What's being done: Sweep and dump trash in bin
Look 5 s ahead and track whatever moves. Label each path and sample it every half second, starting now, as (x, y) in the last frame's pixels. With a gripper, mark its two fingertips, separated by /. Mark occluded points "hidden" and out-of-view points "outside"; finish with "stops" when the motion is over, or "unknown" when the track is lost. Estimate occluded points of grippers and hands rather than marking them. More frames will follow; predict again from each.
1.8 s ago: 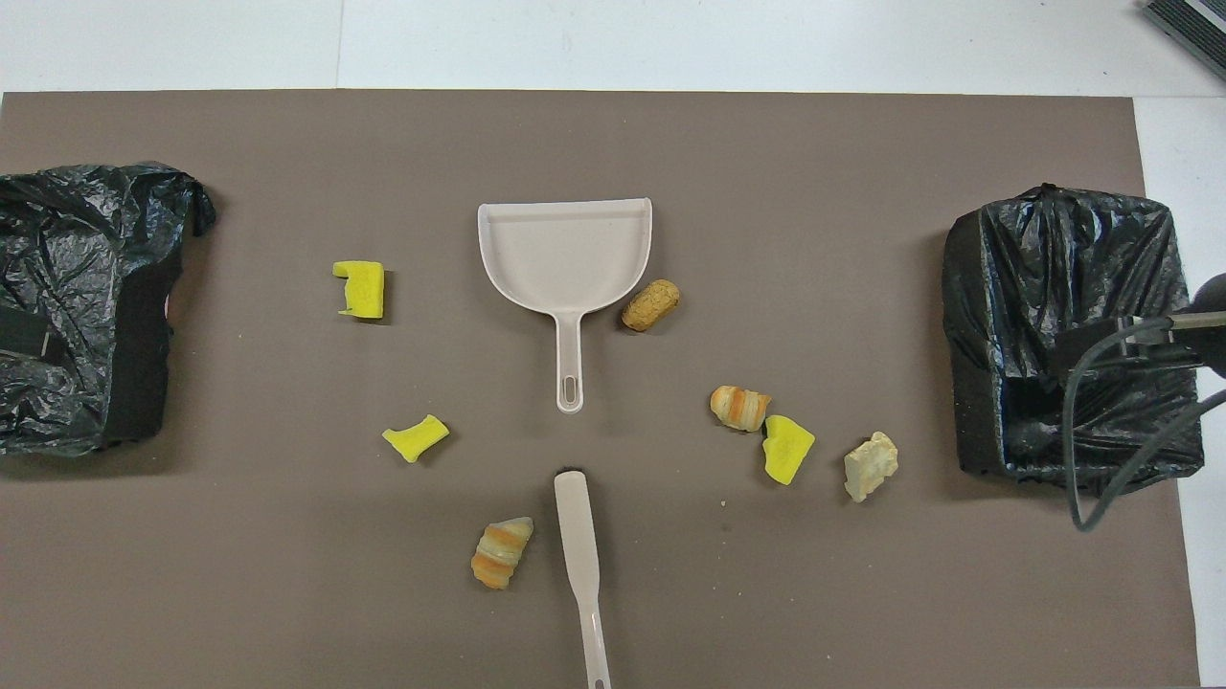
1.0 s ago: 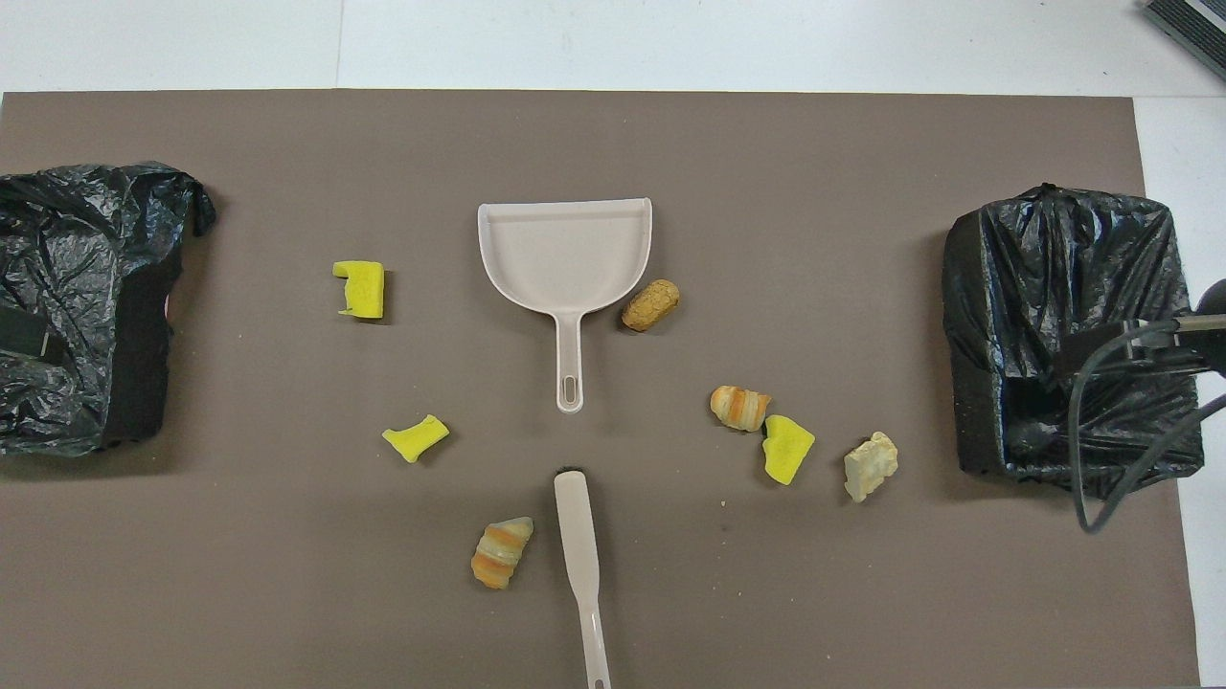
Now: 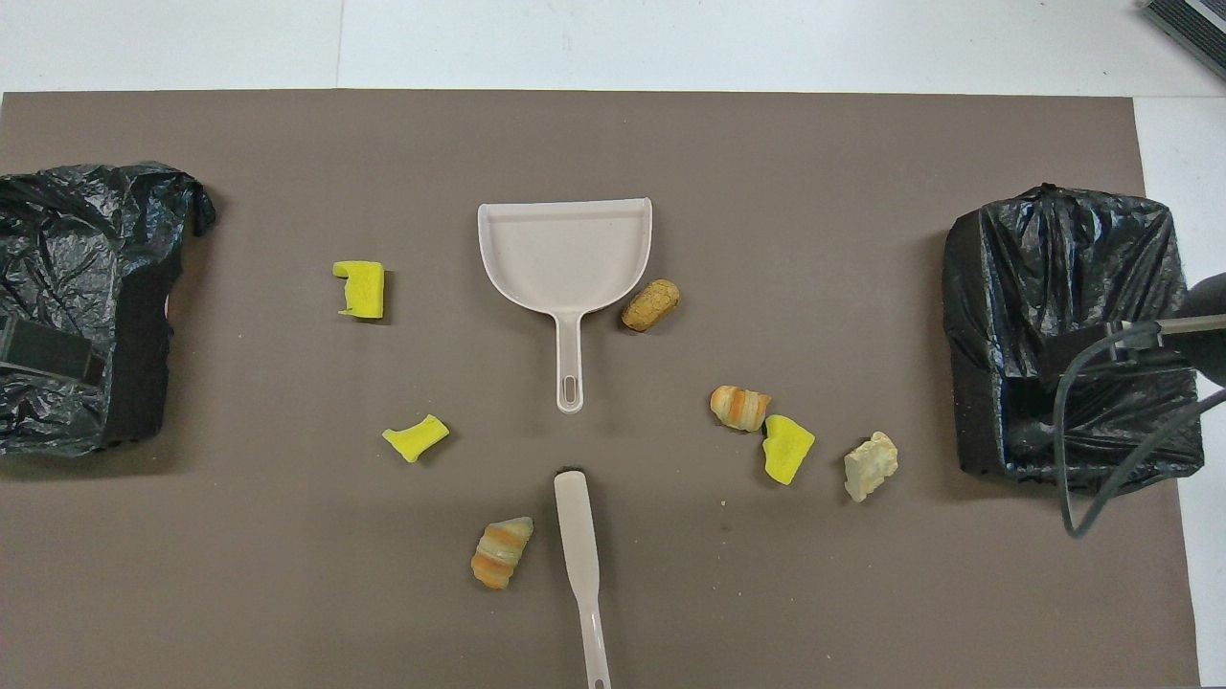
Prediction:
brown oval nugget: (651, 304) (651, 304) (651, 304) (651, 304) (651, 304) (651, 304) hidden hidden (651, 304) (651, 304) (678, 321)
robot's left gripper: (132, 411)/(16, 399) (270, 487)/(167, 477) (393, 488)/(303, 487) (466, 504)/(386, 506) (553, 538)/(477, 542) (607, 616)/(530, 619) (621, 639)/(548, 640) (620, 648)/(563, 647) (618, 649)/(575, 650) (615, 651)/(579, 652) (597, 652)/(575, 653)
robot's right gripper: (1157, 361)/(1049, 365) (1165, 359)/(1057, 362) (1157, 353)/(1048, 358) (1084, 342)/(983, 353) (995, 314)/(902, 328) (867, 326)/(780, 333) (726, 351)/(645, 349) (630, 369)/(556, 364) (609, 360)/(550, 357) (597, 360)/(555, 359) (587, 364)/(563, 363)

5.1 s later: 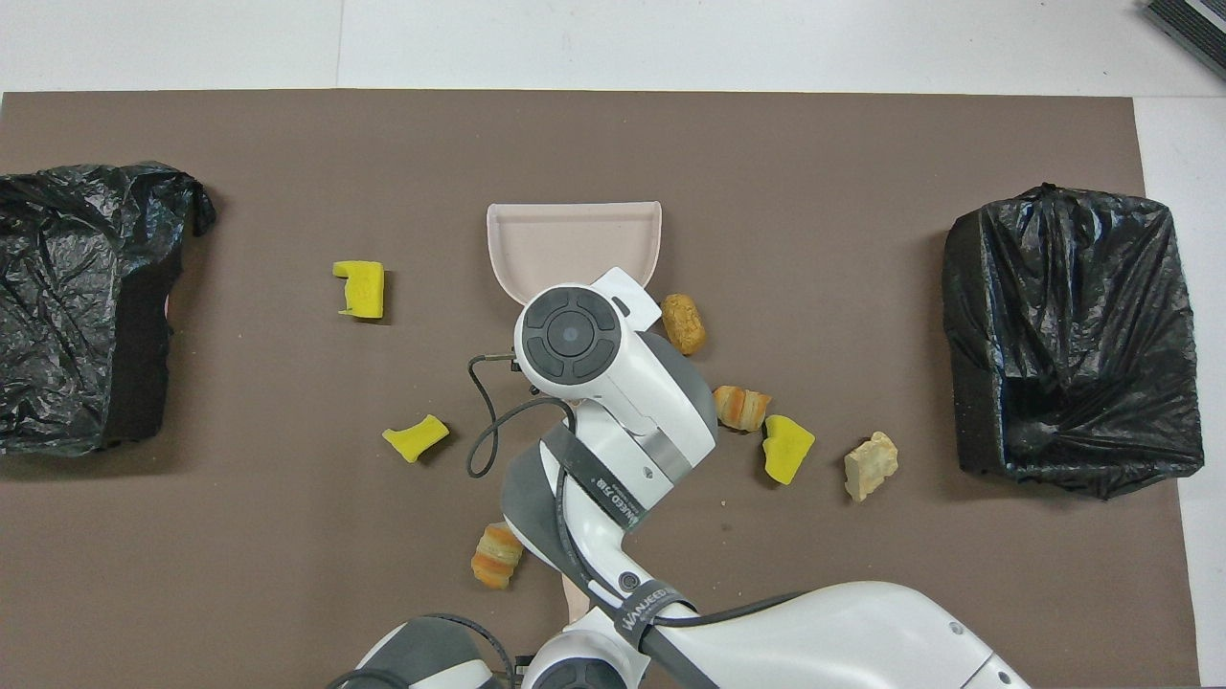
beige dustpan: (575, 285) (569, 280) (584, 268) (598, 336) (612, 406) stops
beige hand brush: (577, 584) (557, 582) (524, 565) (422, 475) (318, 384) (269, 341) (252, 327) (279, 343) (331, 396) (377, 428) (373, 439)
L-shaped yellow sponge piece: (360, 287) (360, 287) (360, 287) (360, 287) (360, 287) (360, 287) (360, 287) (371, 295) (418, 334) (462, 362) (473, 366)
small yellow sponge piece: (416, 438) (416, 438) (416, 438) (373, 406) (330, 373) (326, 370) (326, 369) (327, 369) hidden hidden hidden
striped bread roll: (502, 551) (502, 551) (489, 549) (476, 547) (464, 546) stops
robot's left gripper: (592, 656)/(570, 657) (545, 634)/(523, 637) (484, 567)/(462, 572) (427, 498)/(405, 505) (329, 436)/(306, 438) (253, 381)/(230, 378) (232, 377)/(211, 370) (289, 420)/(269, 411) (339, 486)/(319, 477) (379, 490)/(357, 486) (347, 536)/(322, 541)
robot's right gripper: (587, 363)/(563, 363) (630, 352)/(606, 361) (724, 367)/(708, 389) (738, 384)/(734, 410) (705, 391)/(704, 416) stops

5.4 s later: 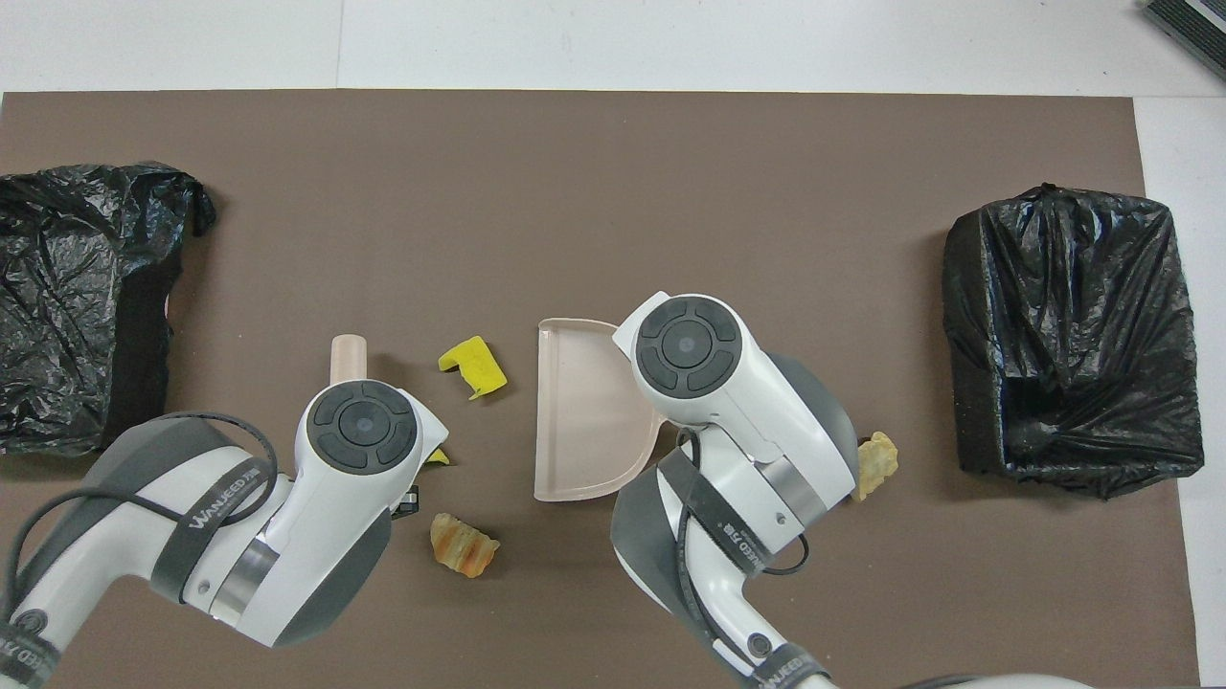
beige hand brush: (354, 450) (386, 461) (422, 468) (465, 464) (502, 489) (431, 536) (430, 543) (461, 557) (482, 551) (486, 523) (511, 505)
L-shaped yellow sponge piece: (473, 366) (473, 366) (482, 366) (524, 374) (595, 398) (609, 396) stops
small yellow sponge piece: (421, 448) (437, 446) (460, 444) (496, 446) (532, 450) (531, 442) (531, 442) (531, 442) (531, 442) (531, 442) (566, 441)
striped bread roll: (464, 545) (464, 545) (464, 545) (464, 545) hidden hidden hidden hidden (467, 499) (482, 463) (524, 437)
robot's left gripper: (403, 564)/(381, 574) (439, 528)/(418, 538) (453, 512)/(432, 514) (503, 540)/(482, 534) (511, 533)/(488, 529) (456, 599)/(431, 607) (480, 645)/(461, 662) (529, 634)/(517, 654) (543, 561)/(533, 581) (544, 548)/(528, 563) (563, 541)/(543, 544)

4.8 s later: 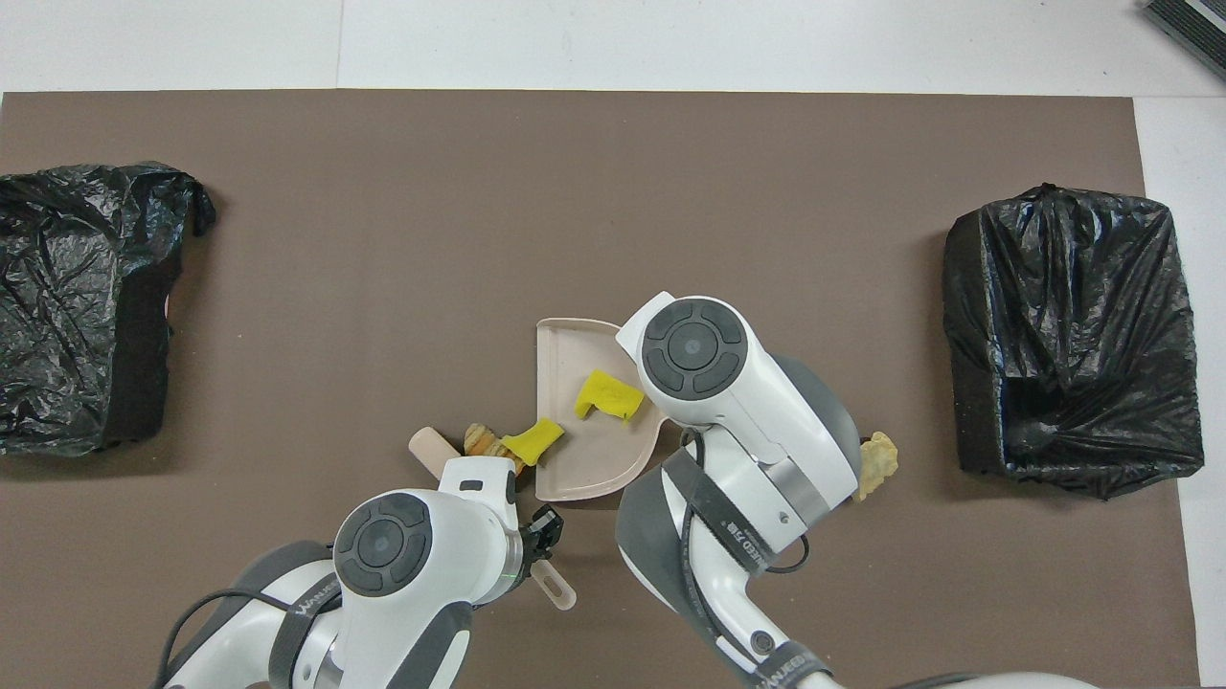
beige dustpan: (619, 410) (618, 406) (611, 378) (622, 365) (674, 335) (798, 290) (889, 275) (1013, 294) (1116, 322) (1158, 339) (1171, 340)
beige hand brush: (490, 517) (546, 486) (512, 520) (529, 598) (544, 621) (559, 628) (565, 629) (569, 628) stops
L-shaped yellow sponge piece: (609, 396) (627, 379) (608, 353) (620, 340) (670, 311) (792, 266) (880, 252) (997, 267) (1098, 296) (1145, 313) (1161, 313)
small yellow sponge piece: (533, 442) (626, 436) (623, 408) (638, 393) (690, 369) (815, 329) (898, 318) (1016, 338) (1116, 366) (1165, 381) (1182, 380)
striped bread roll: (492, 452) (582, 408) (571, 391) (586, 378) (634, 353) (755, 311) (837, 295) (955, 311) (1056, 338) (1100, 355) (1115, 355)
robot's left gripper: (555, 544)/(535, 551) (575, 543)/(554, 544) (522, 576)/(500, 576) (541, 683)/(518, 684) outside outside outside outside (595, 662)/(530, 664) (550, 499)/(470, 500) (403, 399)/(314, 398)
robot's right gripper: (713, 389)/(712, 415) (719, 384)/(719, 410) (708, 365)/(706, 390) (733, 339)/(733, 364) (822, 301)/(824, 328) (927, 270)/(927, 297) (1020, 265)/(1020, 293) (1149, 285)/(1151, 314) outside outside outside

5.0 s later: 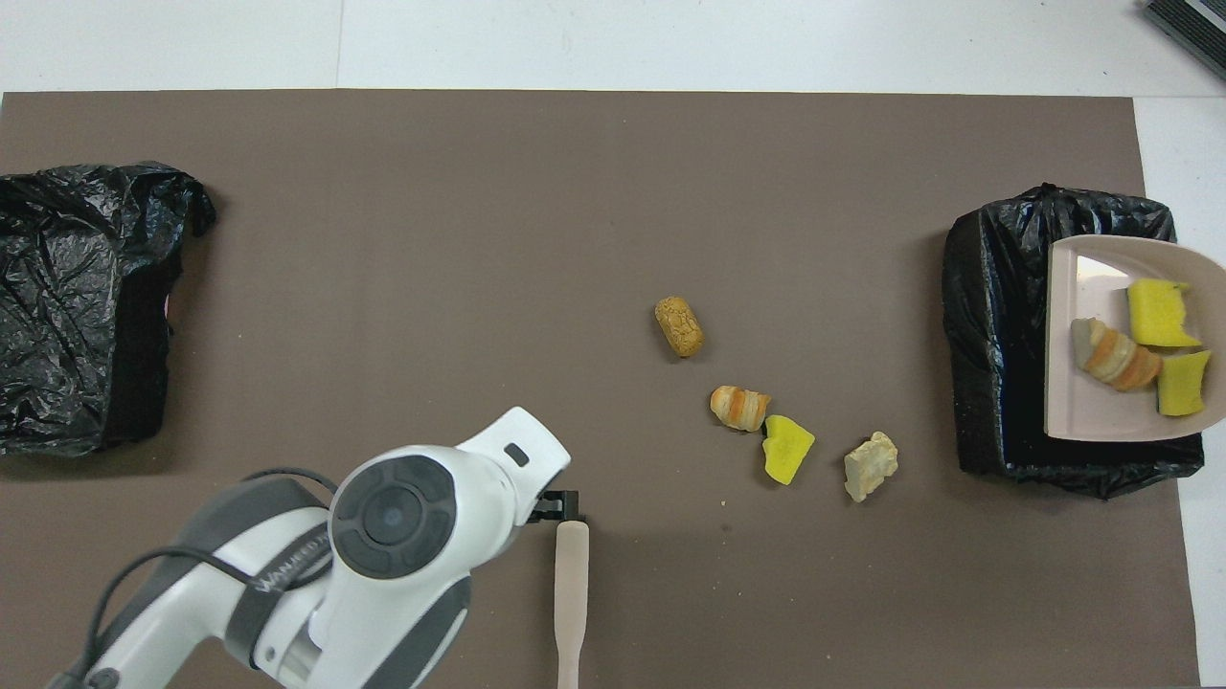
beige dustpan: (1170, 341) (1190, 306) (1199, 299) (1206, 303) (1220, 306) (1196, 308) (1141, 295) (1064, 265) (1017, 269) (887, 281) (715, 299)
L-shaped yellow sponge piece: (1161, 314) (1171, 279) (1157, 279) (1145, 288) (1134, 299) (1134, 299) hidden (1134, 299) (1134, 299) hidden (1134, 299)
small yellow sponge piece: (1182, 381) (1192, 349) (1156, 348) (1159, 361) (1119, 403) (1075, 429) (1075, 429) (1075, 429) (1075, 429) hidden (1075, 429)
striped bread roll: (1115, 356) (1122, 323) (1085, 344) (1084, 344) (1084, 344) (1084, 344) hidden (1084, 344) (1084, 344) hidden (1084, 344)
robot's left gripper: (406, 400)/(318, 399) (238, 382)/(136, 378) (162, 367)/(50, 365) (158, 364)/(45, 362) (150, 353)/(35, 351) (146, 338)/(32, 336) (131, 322)/(16, 322) (112, 318)/outside (97, 315)/outside stops
robot's right gripper: outside outside outside outside outside outside outside (1200, 327)/(1177, 351) (1015, 357)/(988, 372) (823, 377)/(795, 383) (664, 415)/(636, 416)

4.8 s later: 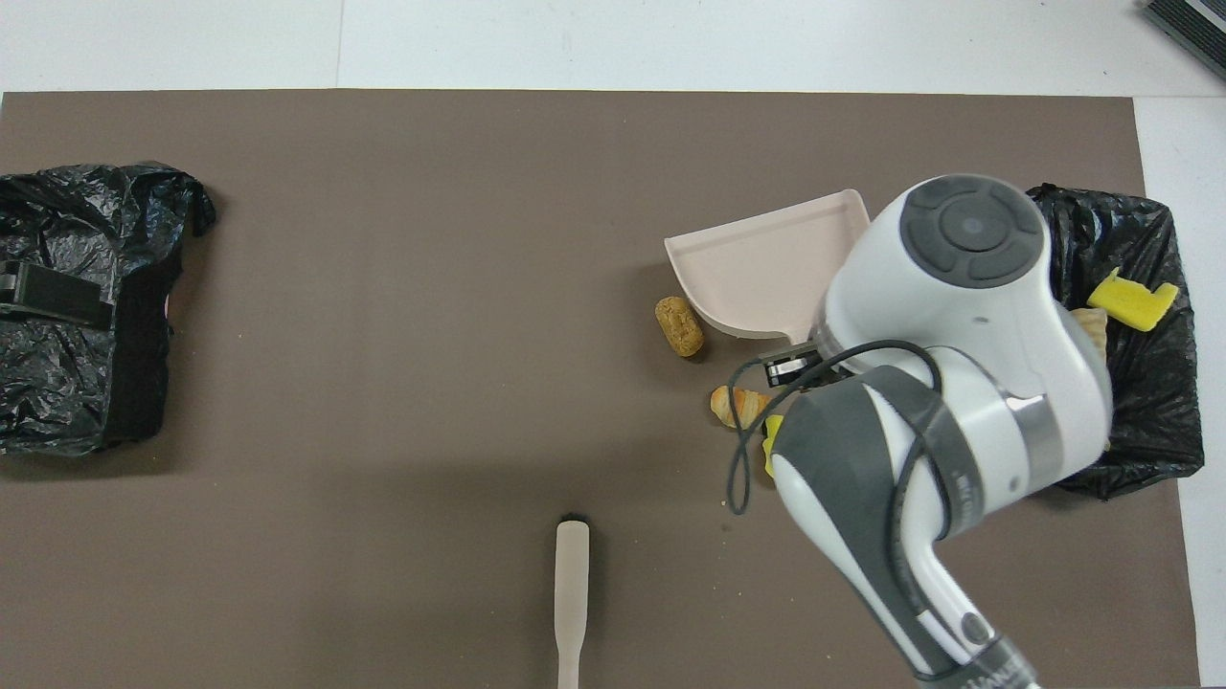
beige dustpan: (778, 285) (651, 313) (554, 331) stops
robot's left gripper: (97, 315)/outside (97, 317)/outside (99, 316)/outside (97, 305)/outside (122, 311)/(6, 308) (304, 332)/(205, 322) (436, 369)/(345, 359) (525, 412)/(444, 398) (573, 416)/(500, 407) (571, 417)/(502, 409) (578, 414)/(512, 408)
robot's right gripper: (748, 393)/(720, 396) (594, 428)/(567, 429) (568, 409)/(537, 409) (592, 408)/(518, 409) (592, 450)/(514, 454) (593, 535)/(515, 537) (586, 597)/(511, 597) (594, 628)/(520, 628) (598, 682)/(527, 681) outside/(550, 687) outside

